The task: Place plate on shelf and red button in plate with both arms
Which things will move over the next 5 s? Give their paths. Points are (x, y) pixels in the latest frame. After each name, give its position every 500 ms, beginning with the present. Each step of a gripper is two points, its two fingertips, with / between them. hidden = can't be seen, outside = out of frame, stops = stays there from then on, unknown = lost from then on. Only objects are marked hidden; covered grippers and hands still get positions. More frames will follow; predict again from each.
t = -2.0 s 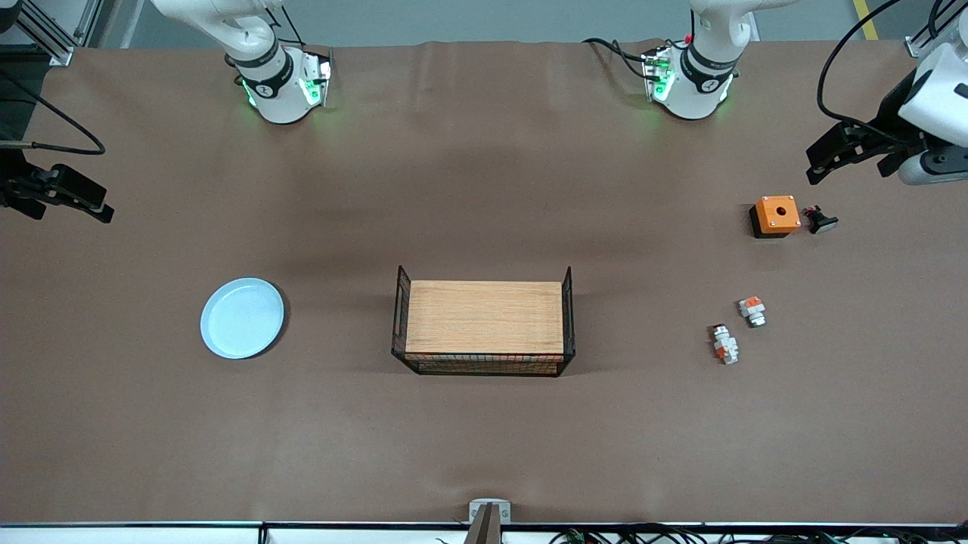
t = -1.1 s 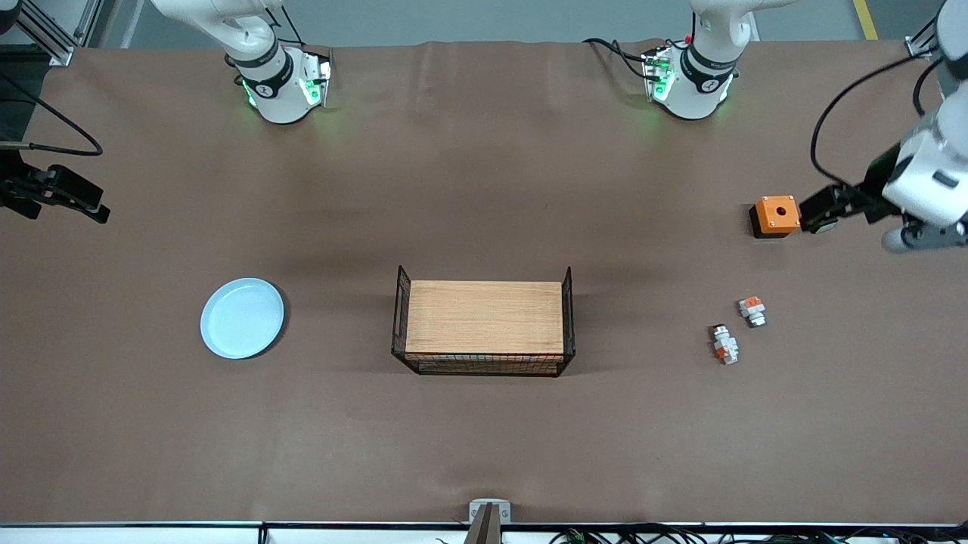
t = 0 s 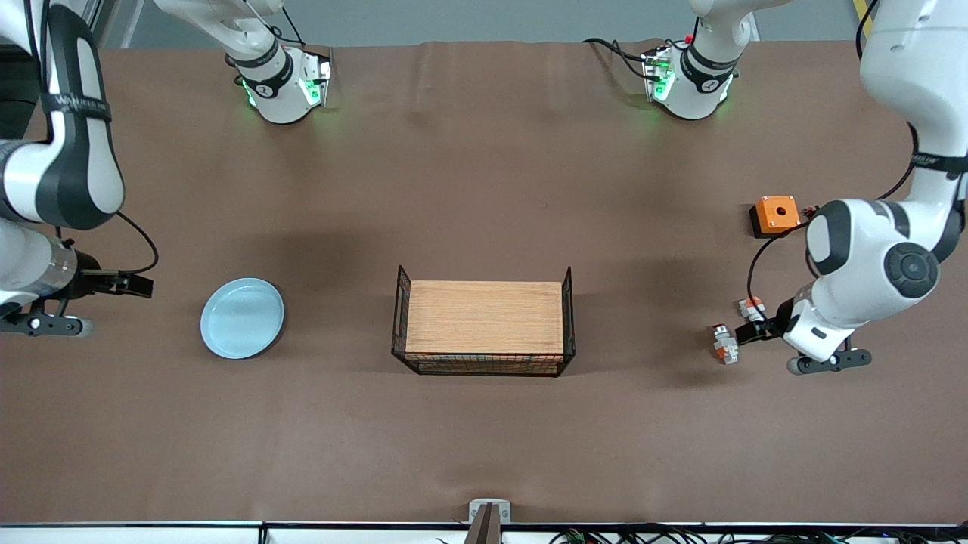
light blue plate: (242, 317) (242, 317) (242, 317) (242, 317) (242, 317) (246, 318) (247, 317) (245, 313) (240, 267) (247, 221) (325, 195)
red button with white body: (724, 345) (724, 345) (724, 345) (750, 332) (772, 294) (764, 276) (749, 267) (729, 263) (700, 257) (674, 251) (660, 256)
robot's left gripper: (741, 341)/(781, 335) (714, 354)/(746, 347) (718, 352)/(731, 349) (739, 344)/(753, 341) (763, 303)/(780, 301) (754, 281)/(771, 279) (734, 275)/(752, 271) (718, 273)/(736, 269) (690, 266)/(708, 262) (664, 260)/(681, 255) (649, 265)/(666, 260)
robot's right gripper: (96, 289)/(148, 293) (144, 316)/(188, 320) (164, 321)/(203, 326) (178, 317)/(213, 323) (193, 313)/(218, 318) (205, 315)/(217, 317) (211, 317)/(212, 317) (203, 308)/(204, 308) (179, 262)/(181, 262) (187, 213)/(188, 213) (248, 169)/(250, 169)

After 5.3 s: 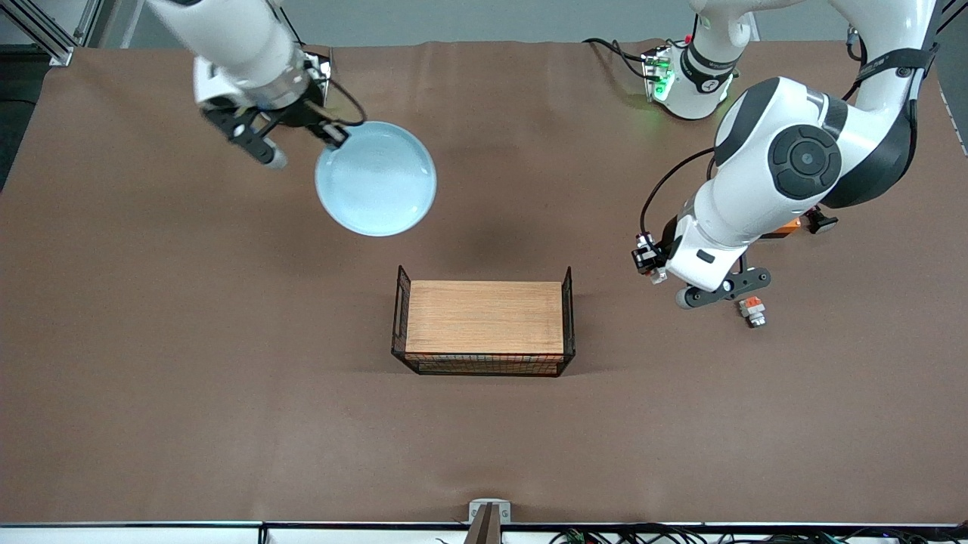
light blue plate: (375, 178) (452, 207) (475, 245) (478, 276) (476, 291) (475, 307) stops
red button with white body: (650, 258) (629, 255) (597, 255) (572, 256) (555, 263) (539, 270) (517, 278) (496, 291) (486, 297) stops
robot's left gripper: (641, 269)/(658, 264) (626, 264)/(643, 260) (586, 265)/(603, 260) (568, 265)/(584, 259) (558, 275)/(573, 268) (534, 283)/(549, 275) (513, 291)/(527, 283) (492, 304)/(505, 295) (482, 319)/(507, 303) (587, 325)/(630, 300) (767, 281)/(822, 261)
robot's right gripper: (337, 143)/(337, 144) (438, 156)/(439, 157) (468, 197)/(468, 198) (470, 230)/(470, 232) (469, 255)/(469, 256) (466, 260)/(468, 271) (457, 242)/(464, 284) (426, 193)/(447, 237) (353, 162)/(391, 200) (248, 165)/(299, 189) (146, 179)/(203, 190)

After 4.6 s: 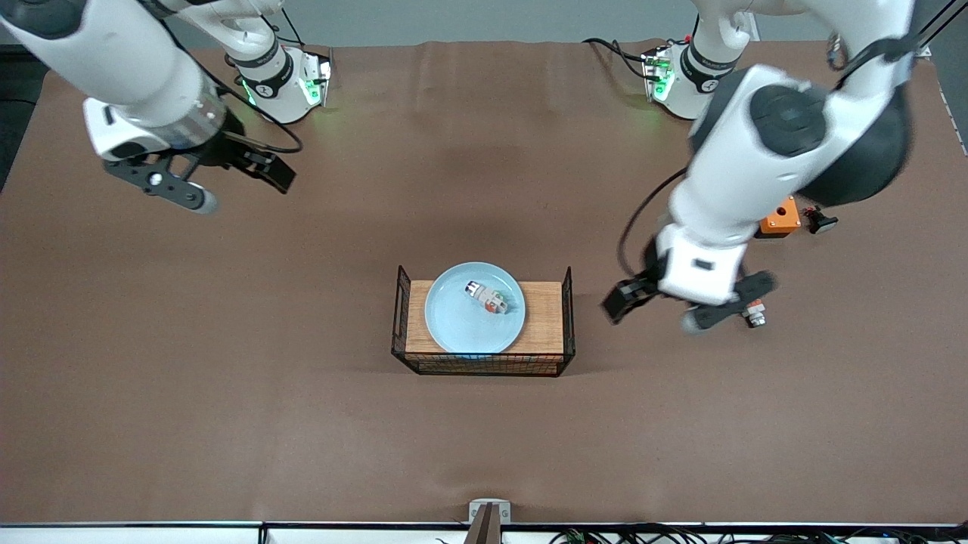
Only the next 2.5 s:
robot's left gripper: (615, 318)/(660, 294) (784, 275)/(840, 256) (824, 229)/(886, 211) (853, 195)/(920, 181) (849, 179)/(915, 172) (843, 175)/(910, 169)
robot's right gripper: (232, 165)/(285, 187) (129, 185)/(187, 193) (48, 186)/(111, 192) (24, 184)/(87, 192) (47, 197)/(109, 203) (40, 198)/(102, 205)

